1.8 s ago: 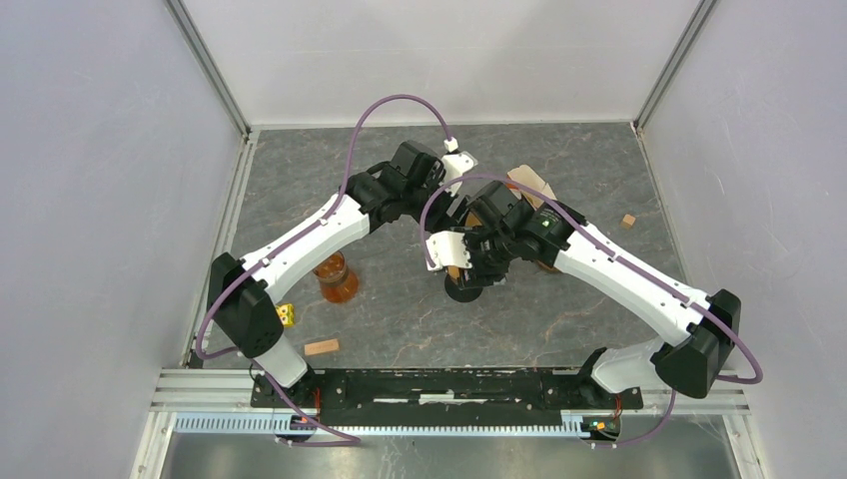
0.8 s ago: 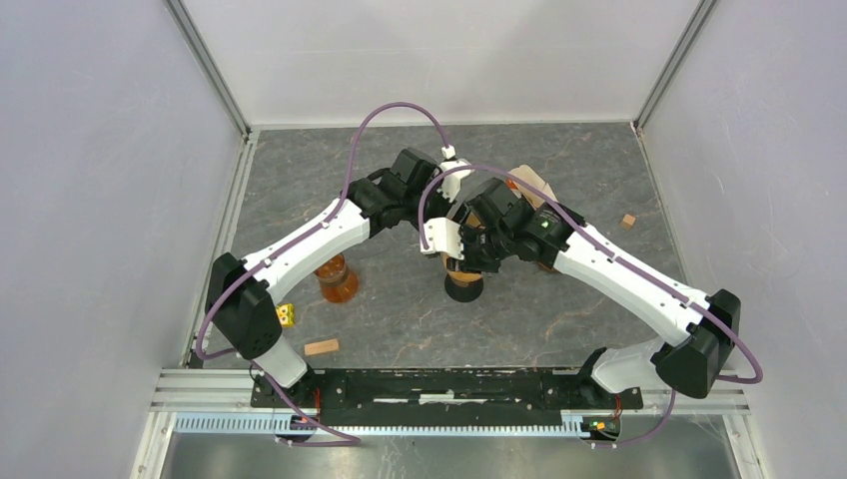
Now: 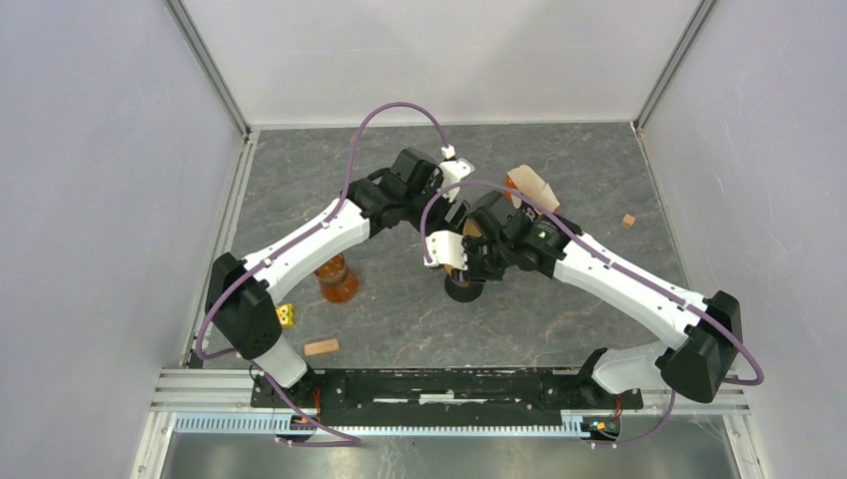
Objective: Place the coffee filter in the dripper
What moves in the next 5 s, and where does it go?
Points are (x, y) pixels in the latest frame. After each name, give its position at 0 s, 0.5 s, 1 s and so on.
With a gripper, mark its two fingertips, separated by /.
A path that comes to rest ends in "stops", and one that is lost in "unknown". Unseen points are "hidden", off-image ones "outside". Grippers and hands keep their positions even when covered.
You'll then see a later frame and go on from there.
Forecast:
amber glass carafe: (335, 277) (335, 277) (335, 277) (335, 277) (335, 277) (335, 277) (335, 277) (335, 277) (335, 277) (347, 276) (369, 274)
robot's left gripper: (440, 221)/(461, 241) (440, 222)/(461, 242) (440, 223)/(461, 243) (441, 219)/(462, 239) (441, 216)/(464, 238) (436, 198)/(460, 223) (356, 169)/(387, 178) (323, 196)/(349, 202) (308, 236)/(331, 249) (323, 254)/(328, 258) (360, 256)/(361, 256)
robot's right gripper: (469, 278)/(468, 264) (469, 283)/(467, 265) (469, 286)/(467, 265) (470, 283)/(467, 252) (474, 282)/(471, 247) (478, 276)/(476, 239) (510, 228)/(525, 193) (539, 219)/(561, 194) (541, 234)/(562, 211) stops

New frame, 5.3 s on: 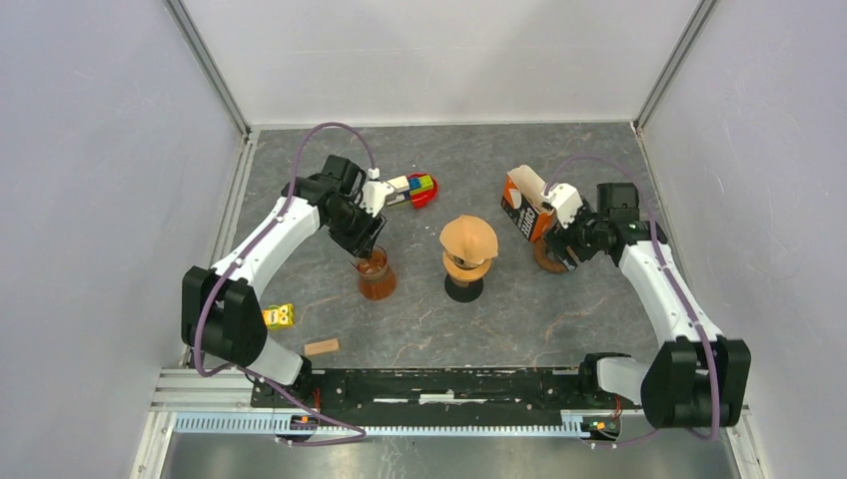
brown wooden ring: (555, 253) (555, 253) (555, 253) (551, 210) (464, 163) hidden hidden hidden hidden hidden hidden
robot's left gripper: (357, 246)/(370, 257) (345, 211)/(373, 232) (341, 196)/(370, 217) (330, 188)/(362, 205) (301, 174)/(336, 174) (285, 181)/(320, 176) (287, 185)/(321, 181) (289, 189)/(323, 188) (293, 193)/(326, 191) (305, 200)/(336, 198) (333, 200)/(355, 200)
robot's right gripper: (555, 256)/(575, 235) (544, 270)/(558, 248) (544, 272)/(551, 260) (549, 225)/(554, 216) (452, 191)/(455, 178) (377, 258)/(375, 246) (368, 267)/(366, 256) (370, 273)/(368, 262) (372, 278)/(369, 265) (373, 279)/(366, 248) (385, 271)/(379, 235)

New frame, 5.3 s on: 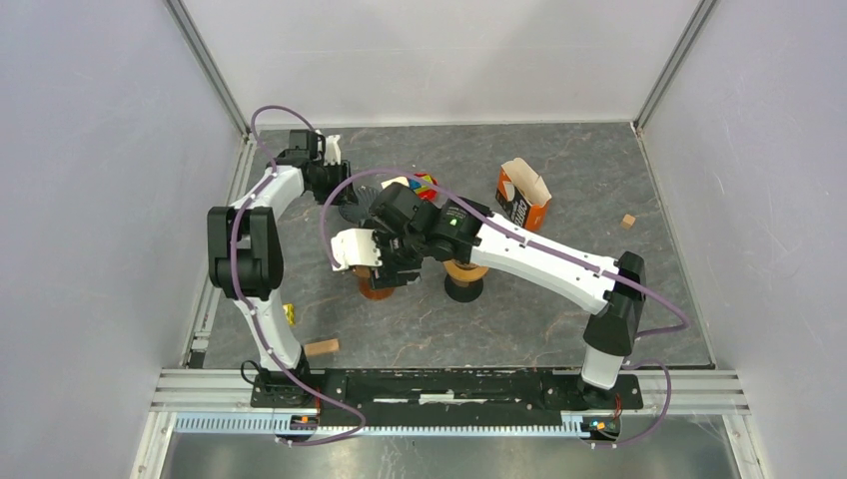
smoky ribbed dripper: (361, 206) (358, 202) (353, 195) (356, 223) (357, 236) stops
robot's left gripper: (345, 202)/(357, 202) (351, 197)/(351, 197) (339, 186)/(339, 186) (349, 228)/(349, 228) (354, 234)/(354, 234) stops
robot's right gripper: (392, 277)/(386, 242) (403, 273)/(397, 237) (405, 268)/(398, 232) (398, 271)/(384, 237) (384, 272)/(376, 256) (377, 266)/(374, 260) stops

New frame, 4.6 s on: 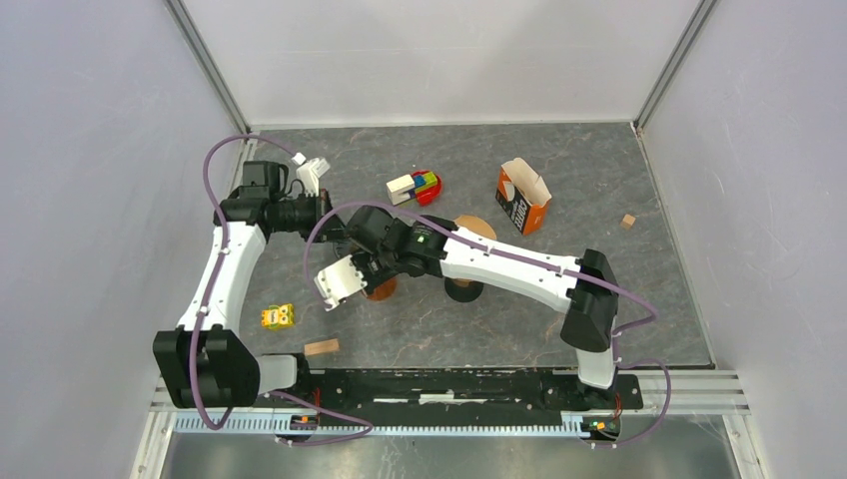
robot's left gripper: (353, 235)/(353, 235) (354, 238)/(354, 238) (354, 239)/(354, 239) (355, 239)/(355, 239) (355, 239)/(355, 239) (355, 239)/(355, 239) (354, 239)/(354, 239) (349, 238)/(353, 238) (339, 224)/(354, 226) (333, 190)/(354, 196) (334, 185)/(355, 189)
robot's right gripper: (371, 262)/(370, 260) (374, 265)/(373, 262) (374, 266)/(372, 263) (374, 266)/(373, 264) (374, 267)/(373, 265) (374, 267)/(373, 265) (380, 269)/(374, 256) (387, 263)/(378, 237) (419, 200)/(423, 168) (524, 153)/(535, 143) (518, 177)/(525, 170)

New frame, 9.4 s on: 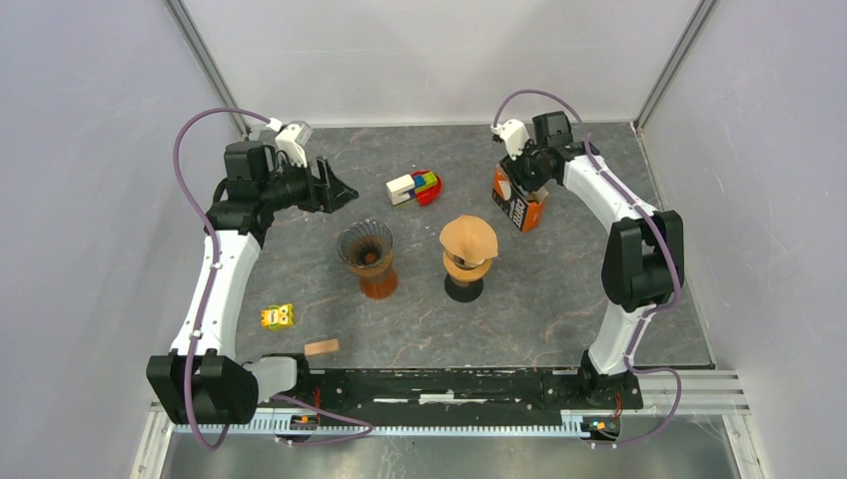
orange coffee filter box: (520, 196) (520, 196) (520, 196) (520, 197) (520, 198) (520, 199) (519, 199) (519, 201) (521, 205) (520, 209) (517, 214)
robot's left gripper: (334, 189)/(356, 192) (334, 188)/(355, 192) (333, 188)/(355, 191) (333, 188)/(355, 191) (334, 189)/(355, 192) (334, 189)/(355, 193) (334, 189)/(355, 193) (330, 180)/(353, 182) (328, 175)/(351, 177) stops
robot's right gripper: (515, 189)/(524, 180) (519, 186)/(519, 186) (522, 168)/(523, 167) (515, 190)/(524, 180) (518, 194)/(519, 193) (521, 171)/(521, 171) (517, 180)/(524, 173) (511, 205)/(520, 195) (516, 199)/(516, 199) (521, 178)/(521, 178) (521, 229)/(525, 222)

